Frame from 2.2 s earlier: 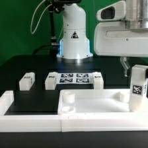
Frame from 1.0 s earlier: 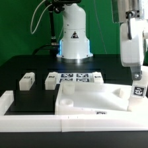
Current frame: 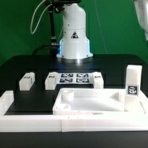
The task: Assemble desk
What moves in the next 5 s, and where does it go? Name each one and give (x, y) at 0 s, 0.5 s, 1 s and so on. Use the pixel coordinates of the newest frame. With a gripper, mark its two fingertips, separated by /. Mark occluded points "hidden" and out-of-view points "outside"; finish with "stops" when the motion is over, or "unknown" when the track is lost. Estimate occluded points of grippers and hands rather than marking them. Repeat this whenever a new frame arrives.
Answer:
gripper: outside outside (146, 51)/outside (139, 55)/outside (115, 70)/(138, 72) (110, 74)/(133, 74) (93, 78)/(115, 78) (90, 77)/(110, 76) (88, 76)/(109, 76) (86, 80)/(106, 82) (89, 81)/(101, 83)

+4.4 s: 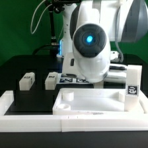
white desk leg: (98, 80) (96, 80) (94, 77) (91, 66) (84, 65) (81, 57) (79, 61) (71, 61) (68, 65) (66, 73) (64, 80)
gripper: (86, 80)/(106, 81) (87, 81)/(103, 83) (90, 82)/(99, 83) (87, 65)/(97, 66) (78, 65)/(88, 66) (73, 51)/(84, 50) (72, 53)/(84, 52) (61, 47)/(74, 47) (60, 50)/(73, 49) (57, 63)/(70, 63) (57, 68)/(69, 69)

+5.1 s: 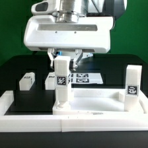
white desk leg: (133, 89) (131, 89) (130, 89) (130, 89) (130, 89) (130, 89) (130, 89) (133, 88) (135, 85) (134, 84) (133, 83)
white desk leg: (63, 81) (62, 84) (61, 85) (61, 85) (61, 85) (61, 85) (61, 85) (64, 86) (67, 87) stops
gripper: (57, 68)/(69, 69) (57, 73)/(69, 74) (53, 73)/(69, 74) (48, 72)/(75, 74) (45, 69)/(72, 70) (45, 69)/(72, 69) (50, 73)/(69, 74) (55, 73)/(65, 74) (62, 75)/(64, 77) (63, 74)/(64, 78) (60, 76)/(78, 78)

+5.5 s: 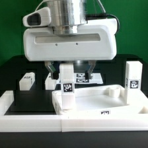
white desk leg: (133, 83) (133, 83) (133, 83) (133, 83) (133, 83) (133, 83) (133, 83) (134, 84) (137, 86) (138, 89) (138, 89)
white desk top: (96, 102) (96, 102) (96, 102) (96, 102) (96, 102) (96, 102) (96, 102) (97, 102) (100, 103) (102, 105) (102, 105)
gripper: (57, 79)/(85, 79) (64, 79)/(76, 80) (70, 78)/(76, 81) (79, 80)/(77, 84) (72, 79)/(85, 83) (65, 79)/(87, 82) (50, 79)/(76, 80) (58, 79)/(68, 80) (60, 79)/(60, 82) (65, 78)/(62, 81) (68, 78)/(78, 83)

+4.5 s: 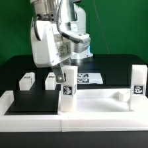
gripper: (65, 78)/(62, 81) (68, 78)/(78, 83) (59, 80)/(84, 82) (65, 81)/(76, 82) (69, 80)/(72, 83) (75, 81)/(73, 85) (70, 79)/(82, 84) (59, 81)/(82, 83) (57, 82)/(78, 83) (60, 82)/(69, 83) (66, 81)/(65, 84)

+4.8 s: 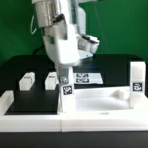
white desk leg: (137, 86) (138, 87) (138, 88) (138, 89) (138, 89) (138, 89) (138, 89) (138, 89) (138, 88) (138, 88) (137, 87)
white desk leg: (67, 90) (67, 90) (67, 90) (68, 90) (68, 90) (68, 90) (68, 90) (68, 90) (68, 89) (68, 89) (70, 89)
gripper: (61, 81)/(63, 83) (67, 81)/(63, 84) (68, 80)/(62, 85) (71, 62)/(63, 65) (87, 60)/(83, 64) (94, 61)/(92, 67) (92, 71)/(93, 78) (101, 88)/(104, 97) (102, 91)/(104, 96) (103, 93)/(103, 94) (103, 93)/(103, 94)

